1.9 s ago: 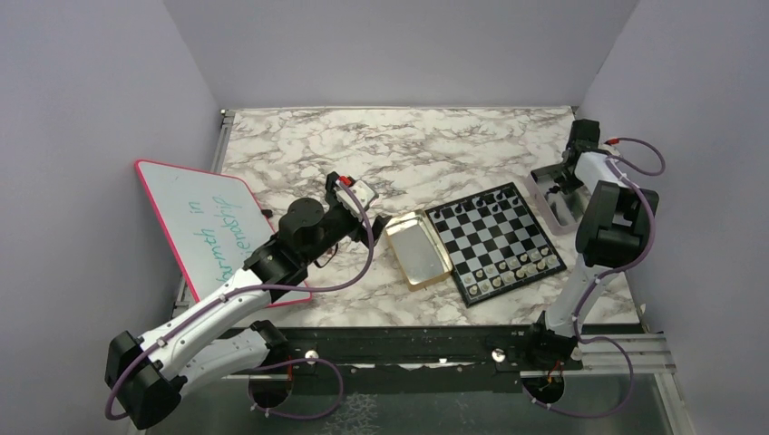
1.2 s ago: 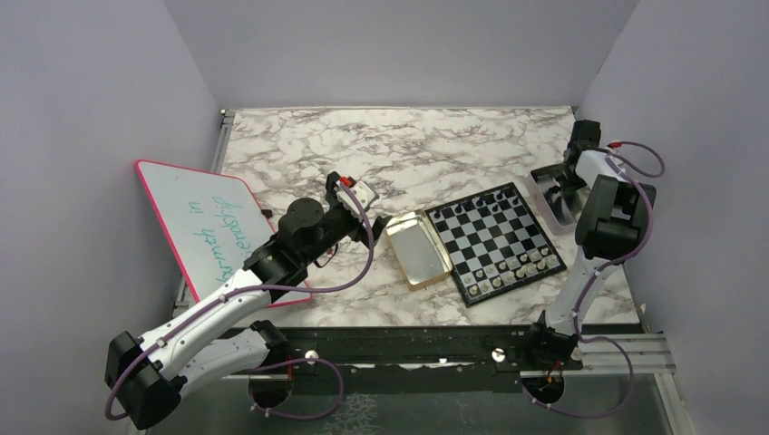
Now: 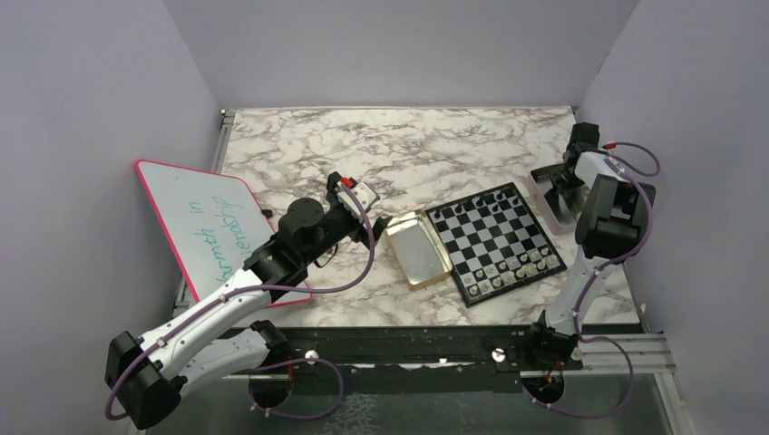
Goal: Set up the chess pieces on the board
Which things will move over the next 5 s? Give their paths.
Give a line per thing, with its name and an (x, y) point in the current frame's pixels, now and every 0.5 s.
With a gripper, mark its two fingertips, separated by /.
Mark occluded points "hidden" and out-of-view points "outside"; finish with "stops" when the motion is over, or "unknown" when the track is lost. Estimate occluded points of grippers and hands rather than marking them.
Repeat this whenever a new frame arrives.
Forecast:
black chess piece: hidden (557, 180) (529, 175) (481, 175) (455, 177) (440, 179) (435, 184) (433, 185) (430, 183) (425, 177) (424, 171)
black chess piece: hidden hidden hidden hidden (457, 183) (441, 185) (436, 187) (434, 189) (432, 187) (428, 184) (429, 177)
robot's left gripper: (364, 187)/(392, 216) (365, 188)/(393, 217) (371, 195)/(399, 220) (387, 178)/(409, 190) (418, 167)/(426, 168) (432, 174)/(436, 174) (434, 176)/(437, 176) (433, 178)/(435, 178) (432, 179)/(433, 179) (426, 171)/(426, 171) (419, 161)/(419, 161)
robot's right gripper: (557, 187)/(560, 191) (562, 171)/(565, 174) (534, 167)/(538, 169) (474, 179)/(478, 179) (455, 181)/(458, 178) (440, 183)/(443, 180) (435, 185)/(437, 182) (433, 185)/(435, 182) (431, 186)/(433, 183) (426, 186)/(439, 177) (427, 182)/(433, 182)

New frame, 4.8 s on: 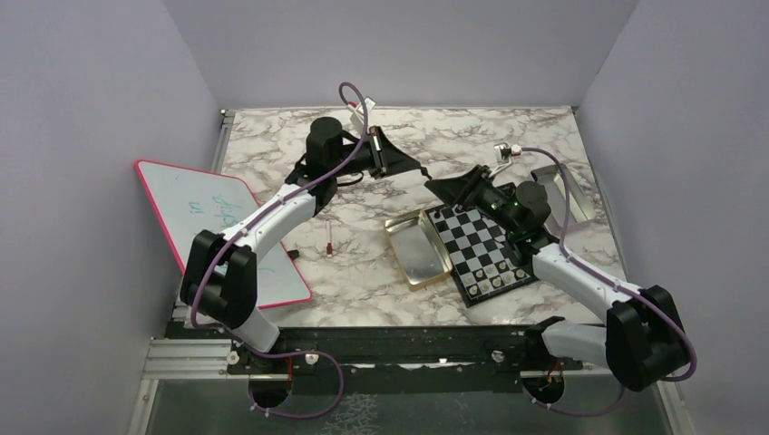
black chess piece: (424, 172) (424, 169) (423, 170) (423, 170) (422, 169) (416, 170) (393, 178) hidden hidden hidden hidden
black chess piece: (429, 179) (430, 175) (429, 174) (429, 174) (428, 175) (430, 176) (450, 189) hidden hidden hidden hidden
robot's left gripper: (419, 163)/(419, 163) (419, 160)/(419, 160) (417, 163)/(417, 163) (418, 161)/(418, 161) (418, 160)/(418, 160) (411, 164)/(411, 164) (391, 170)/(391, 170) (374, 194)/(374, 194) stops
robot's right gripper: (427, 182)/(433, 181) (432, 172)/(433, 173) (431, 170)/(431, 171) (430, 172)/(430, 173) (430, 174)/(430, 174) (434, 179)/(434, 179) (453, 186)/(453, 186) (472, 210)/(472, 210) (473, 214)/(473, 214) stops

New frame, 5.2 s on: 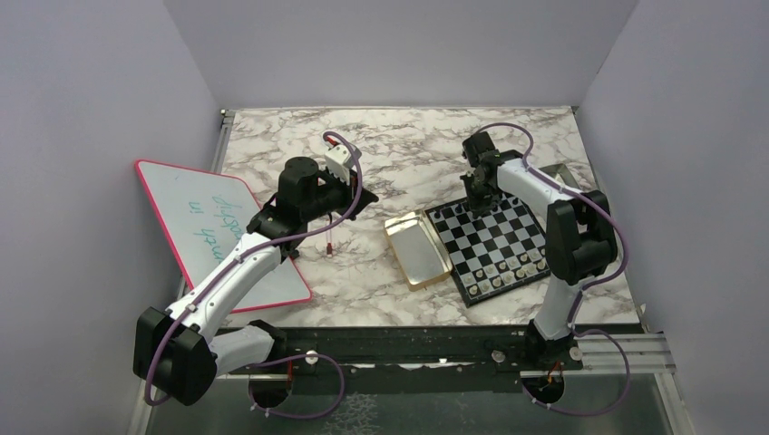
robot's left gripper: (375, 195)/(375, 195) (376, 195)/(376, 195) (375, 196)/(375, 196) (375, 196)/(375, 196) (386, 197)/(386, 197) (430, 194)/(430, 194) (456, 197)/(456, 197) (459, 207)/(459, 208) (457, 211)/(457, 211) (452, 218)/(452, 219) (452, 219)/(452, 219)
robot's right gripper: (478, 214)/(478, 214) (476, 214)/(479, 213) (474, 215)/(478, 215) (472, 216)/(479, 215) (473, 205)/(481, 204) (483, 185)/(494, 186) (507, 177)/(519, 179) (517, 175)/(530, 178) (519, 175)/(532, 178) stops

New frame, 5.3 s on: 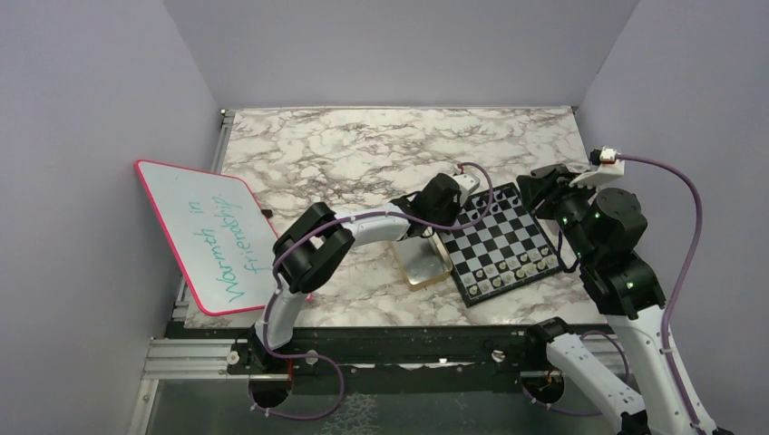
robot's left gripper: (453, 220)/(454, 220) (453, 219)/(455, 221) (452, 216)/(458, 221) (441, 183)/(460, 193) (394, 159)/(424, 173) (369, 188)/(398, 207) (364, 199)/(392, 218) stops
robot's right gripper: (521, 175)/(536, 177) (520, 175)/(536, 176) (514, 176)/(529, 178) (508, 179)/(522, 183) (495, 184)/(512, 189) (535, 187)/(550, 196) (552, 176)/(565, 191) (551, 173)/(563, 193) (541, 181)/(551, 199) (539, 189)/(542, 194) (551, 186)/(551, 186)

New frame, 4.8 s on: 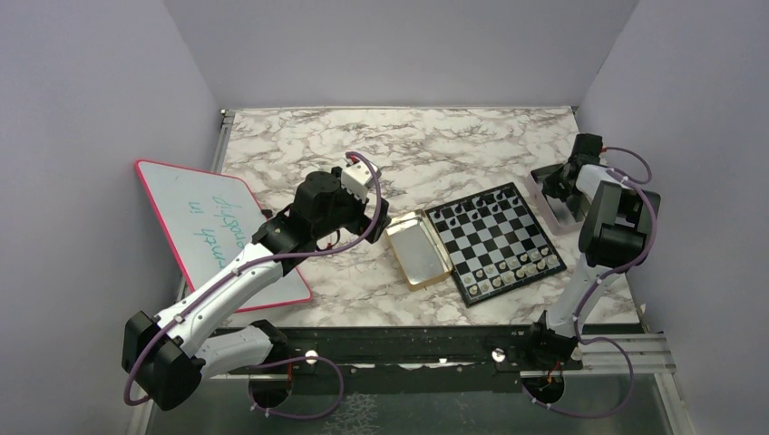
silver metal tin: (561, 197) (561, 197) (561, 197) (560, 197) (564, 194) (568, 188) (568, 184) stops
robot's right gripper: (546, 191)/(546, 191) (562, 178)/(562, 178) (548, 162)/(559, 165) (527, 177)/(538, 178) (536, 171)/(540, 171) (550, 157)/(552, 157) (549, 148)/(555, 150) (550, 155)/(563, 159) (565, 162)/(576, 167) (546, 187)/(555, 192) (547, 187)/(554, 190)

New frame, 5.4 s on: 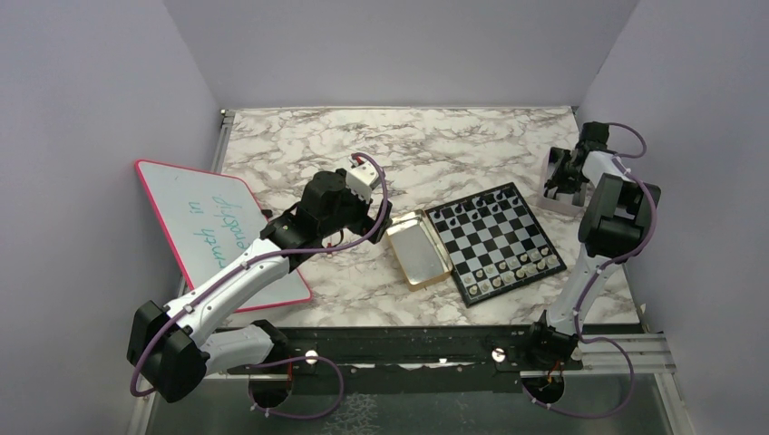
black chess piece: (548, 190) (549, 184) (549, 190) (550, 192) (554, 192) (567, 163) (513, 175) (480, 185) (470, 188) stops
robot's left gripper: (364, 199)/(392, 221) (364, 199)/(392, 221) (364, 199)/(392, 221) (364, 199)/(392, 221) (363, 198)/(391, 220) (363, 198)/(391, 218) (389, 183)/(409, 194) (417, 176)/(427, 180) (456, 184)/(461, 187) (466, 187)/(469, 190) (467, 182)/(472, 185)
robot's right gripper: (549, 187)/(556, 190) (549, 178)/(557, 182) (549, 181)/(555, 185) (555, 185)/(557, 186) (562, 181)/(563, 181) (574, 160)/(575, 160) (514, 168)/(515, 168) (472, 189)/(472, 189) stops

